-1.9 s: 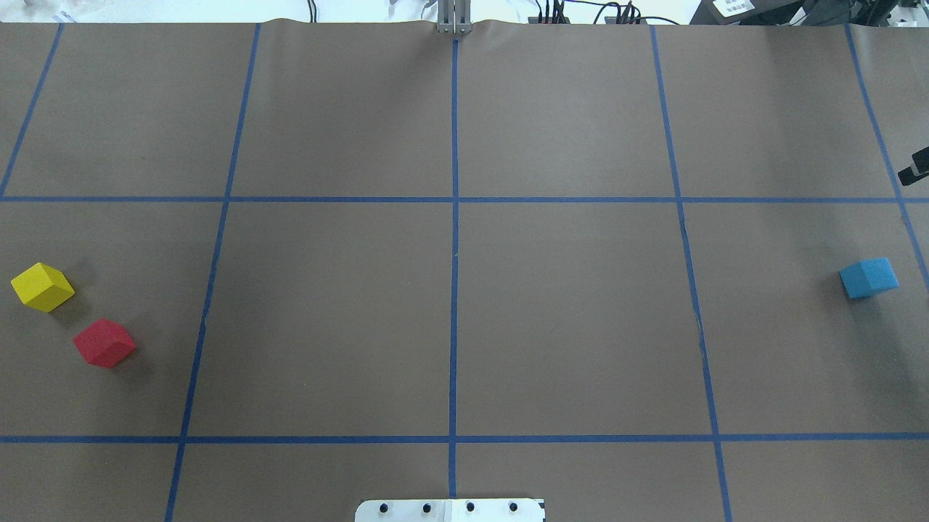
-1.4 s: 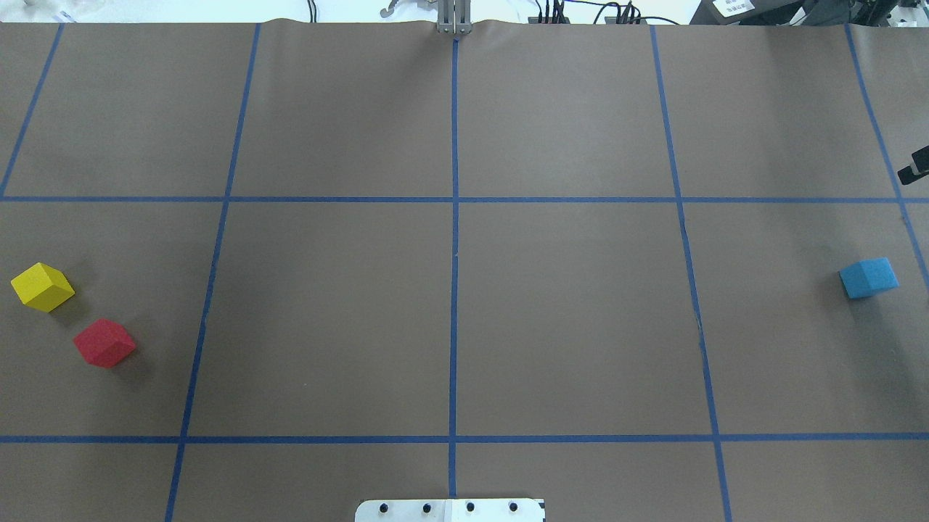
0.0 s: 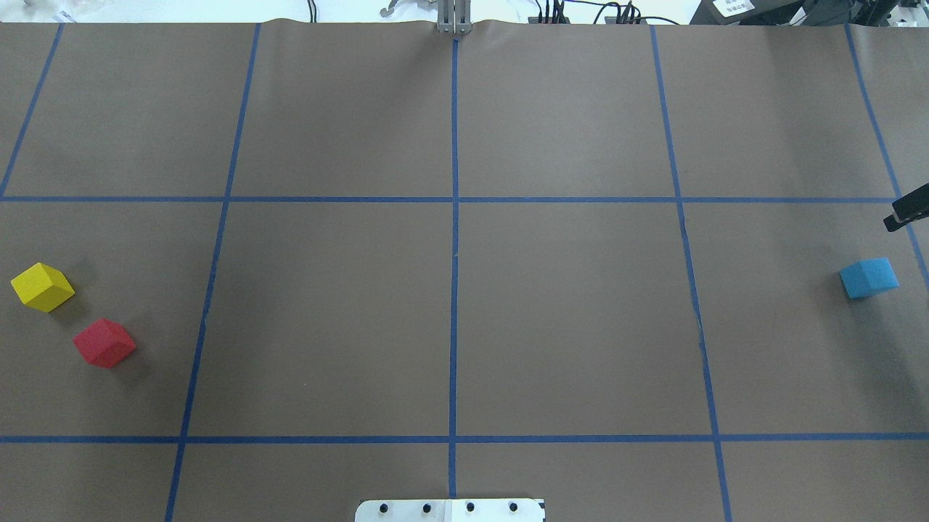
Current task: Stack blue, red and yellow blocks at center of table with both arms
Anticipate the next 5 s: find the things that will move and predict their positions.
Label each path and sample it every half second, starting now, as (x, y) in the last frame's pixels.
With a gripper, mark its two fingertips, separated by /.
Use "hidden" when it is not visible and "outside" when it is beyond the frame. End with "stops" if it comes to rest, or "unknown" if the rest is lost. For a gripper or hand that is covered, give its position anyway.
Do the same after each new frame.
blue block: (869, 278) (869, 278) (869, 278) (869, 278) (867, 275) (800, 242) (639, 205) (534, 208) (458, 219) (456, 226) (454, 234)
robot's right gripper: (881, 236)/outside (863, 255)/(915, 247) (852, 269)/(903, 261) (851, 279)/(902, 271) (854, 284)/(890, 278) (808, 242)/(837, 239) (604, 204)/(635, 211) (466, 208)/(495, 213) (445, 221)/(474, 224) (443, 233)/(472, 236) (441, 240)/(469, 243)

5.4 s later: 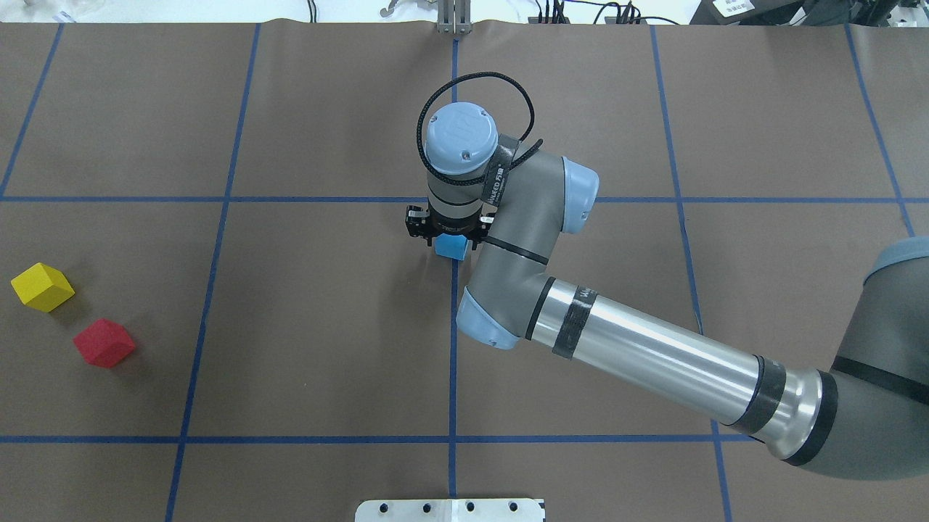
red block: (105, 342) (105, 342) (105, 342) (105, 342) (105, 342) (100, 345) (90, 352) (92, 350) (94, 349) (168, 316) (271, 273)
robot's left gripper: outside outside outside (44, 281)/(103, 259) (63, 344)/(119, 312) (58, 370)/(116, 340) (66, 372)/(123, 342) (67, 370)/(123, 342) (72, 368)/(111, 350) (128, 342)/(162, 328) (253, 288)/(286, 274)
robot's right gripper: (437, 243)/(473, 246) (429, 239)/(480, 243) (485, 213)/(541, 221) (560, 201)/(616, 212) (576, 205)/(631, 216) (581, 207)/(637, 218) (582, 205)/(638, 216) (587, 208)/(643, 219) (590, 209)/(646, 220) (594, 210)/(650, 222) (619, 206)/(676, 217)

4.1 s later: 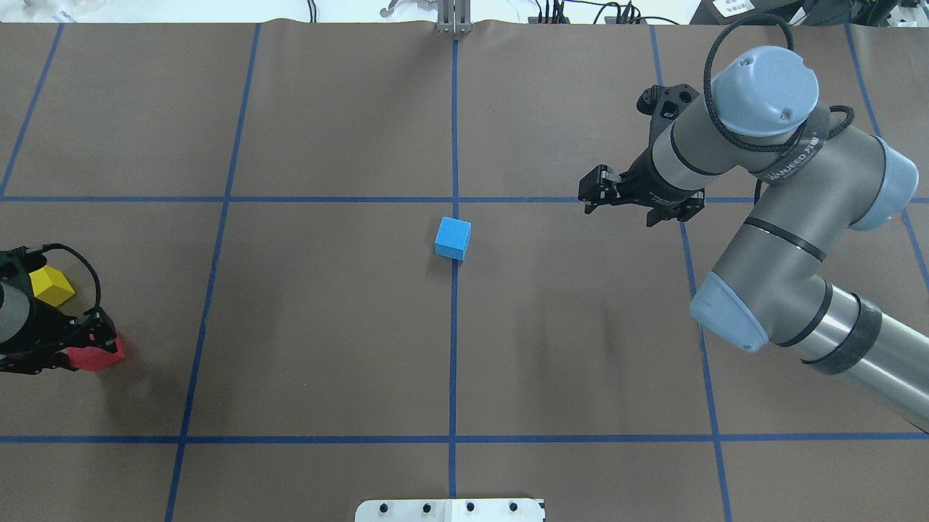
red block: (94, 348) (197, 303) (305, 269) (387, 243) (418, 228) (432, 220) (443, 218) (453, 222) stops
robot's left gripper: (78, 365)/(116, 349) (156, 329)/(188, 315) (289, 280)/(323, 269) (371, 249)/(405, 251) (404, 227)/(437, 232) (418, 219)/(450, 227) (427, 219)/(459, 227) (436, 225)/(468, 233) stops
robot's right gripper: (590, 209)/(647, 220) (598, 211)/(654, 222) (631, 204)/(688, 214) (673, 201)/(730, 207) (695, 209)/(751, 214) (697, 211)/(753, 216) stops

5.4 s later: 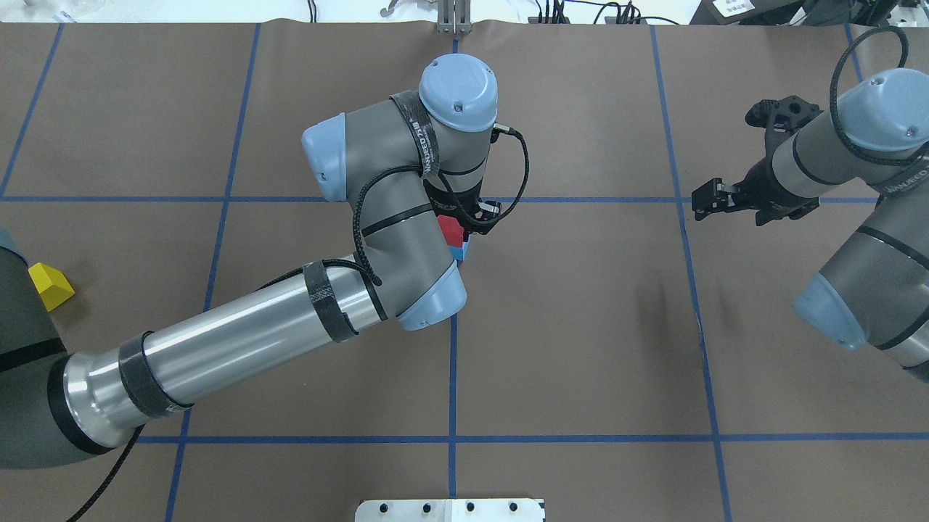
robot's left gripper: (433, 231)/(465, 238) (435, 231)/(466, 238) (436, 232)/(468, 240) (438, 235)/(470, 243) (434, 235)/(472, 245) (429, 228)/(484, 241) (356, 211)/(414, 228) (151, 206)/(202, 231) (36, 241)/(97, 245) (10, 279)/(67, 257) (8, 282)/(61, 253)

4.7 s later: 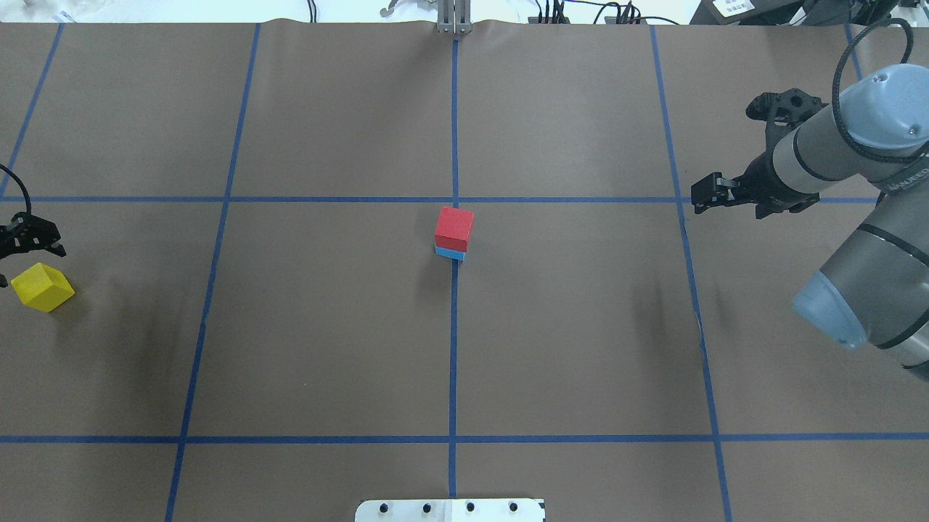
yellow block: (42, 287) (42, 287) (42, 287) (42, 287) (42, 289) (55, 286) (177, 245) (334, 198) (419, 190) (448, 207) (456, 225)
robot's left gripper: (8, 282)/(62, 255) (7, 284)/(60, 254) (5, 289)/(58, 259) (0, 297)/(54, 267) (10, 306)/(63, 277) (46, 303)/(77, 287) (174, 240)/(206, 225) (350, 202)/(385, 200) (425, 187)/(459, 191) (433, 209)/(466, 215) (442, 226)/(475, 232)
robot's right gripper: (699, 208)/(755, 213) (699, 208)/(755, 212) (698, 207)/(754, 211) (698, 206)/(754, 210) (698, 206)/(754, 210) (699, 204)/(756, 208) (700, 204)/(757, 208) (708, 204)/(764, 208) (739, 205)/(797, 206) (746, 207)/(804, 208) (749, 209)/(807, 210)

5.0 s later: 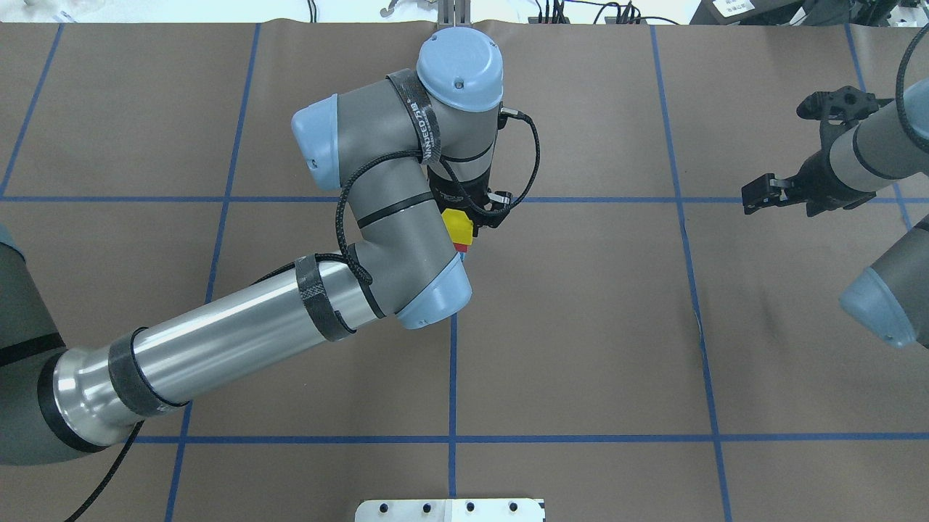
robot's left gripper: (442, 226)/(474, 232) (444, 226)/(477, 232) (442, 224)/(474, 230) (441, 223)/(473, 230) (440, 222)/(473, 229) (440, 221)/(472, 228) (439, 220)/(472, 227) (440, 220)/(472, 227) (440, 220)/(472, 227) (434, 218)/(477, 227) (427, 208)/(485, 219)

